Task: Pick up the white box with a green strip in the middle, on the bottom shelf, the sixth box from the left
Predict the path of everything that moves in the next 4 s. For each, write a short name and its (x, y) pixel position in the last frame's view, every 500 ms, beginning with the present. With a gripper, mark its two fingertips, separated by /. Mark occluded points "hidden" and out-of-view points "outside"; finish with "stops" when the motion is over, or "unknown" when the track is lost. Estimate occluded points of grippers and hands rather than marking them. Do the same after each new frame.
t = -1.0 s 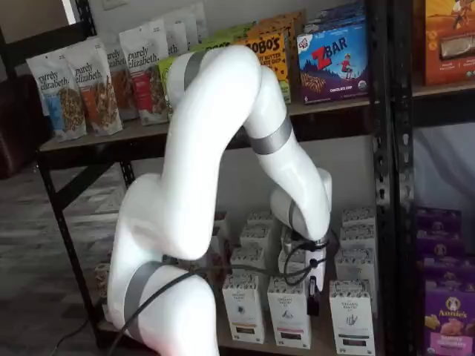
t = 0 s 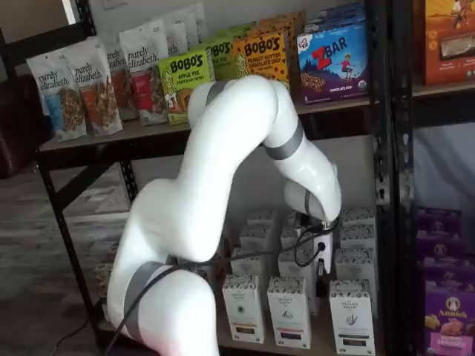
white box with green strip: (352, 318) (352, 318) (352, 318) (352, 318) (352, 318) (353, 318) (351, 320) (338, 331) (324, 335)
gripper: (321, 292)/(323, 269) (330, 296)/(332, 273) (335, 301)/(336, 279) (338, 305)/(338, 282) (340, 307)/(340, 287) (340, 305)/(341, 288) (339, 304)/(339, 291) (326, 318)/(327, 303) (309, 321)/(311, 305)

